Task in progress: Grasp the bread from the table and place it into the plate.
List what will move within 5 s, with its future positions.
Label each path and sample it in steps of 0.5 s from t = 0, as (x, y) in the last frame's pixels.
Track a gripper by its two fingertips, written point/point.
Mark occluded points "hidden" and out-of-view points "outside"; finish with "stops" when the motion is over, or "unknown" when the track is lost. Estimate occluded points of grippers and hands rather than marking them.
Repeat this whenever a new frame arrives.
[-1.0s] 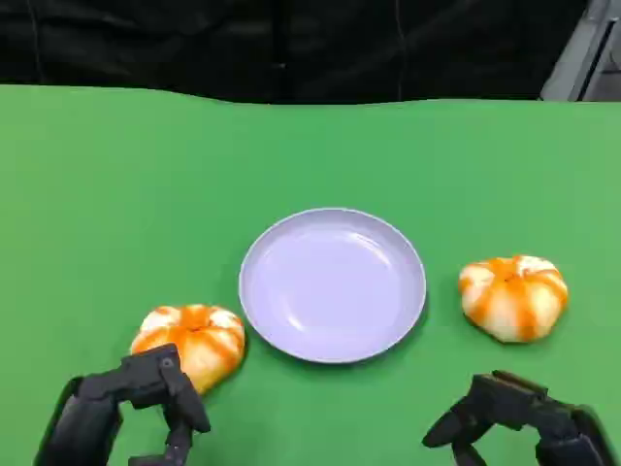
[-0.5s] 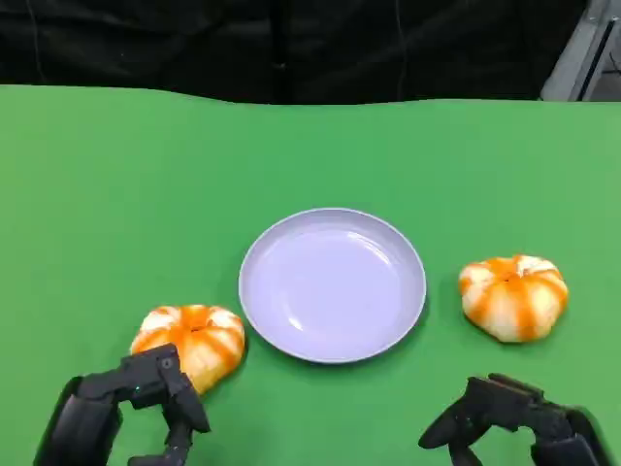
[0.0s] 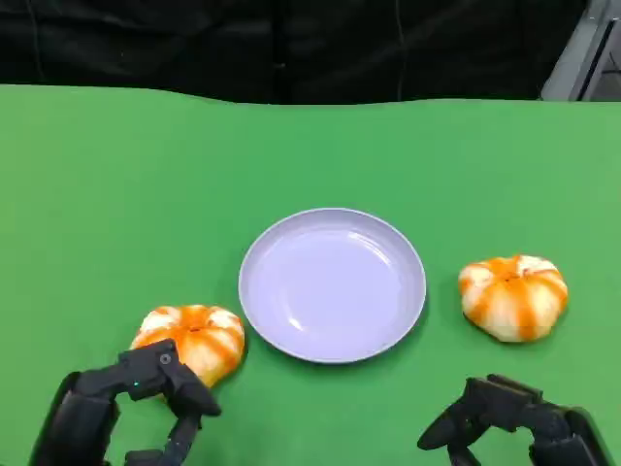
orange-striped bread bun: (188, 350) (188, 350) (188, 350) (188, 350) (191, 341) (195, 332) (205, 312) (269, 281) (310, 261) (325, 305) (325, 305)
left gripper: (191, 406)/(218, 413) (223, 436)/(216, 302) (213, 413)/(221, 302) (204, 390)/(225, 303) (202, 377)/(232, 314) (212, 364)/(232, 321) (215, 354)/(240, 309) (276, 321)/(302, 280) (320, 296)/(344, 256) (325, 348)/(358, 227) (306, 359)/(322, 230)
right gripper: (452, 439)/(418, 446) (449, 440)/(415, 446) (444, 436)/(409, 443) (440, 433)/(404, 441) (440, 434)/(404, 443) (440, 432)/(405, 440) (438, 429)/(403, 437) (437, 430)/(403, 439) (434, 439)/(398, 447) stops

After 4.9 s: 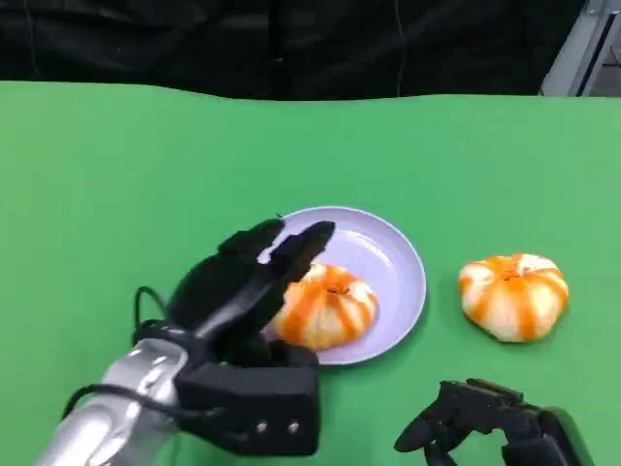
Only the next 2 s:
left gripper: (315, 356)/(334, 224) (268, 370)/(276, 250) (207, 356)/(241, 341) (187, 384)/(219, 384) (167, 413)/(198, 427)
right gripper: (432, 441)/(396, 449) (430, 436)/(394, 444) (435, 433)/(399, 441) (443, 442)/(408, 449) (452, 451)/(416, 457)

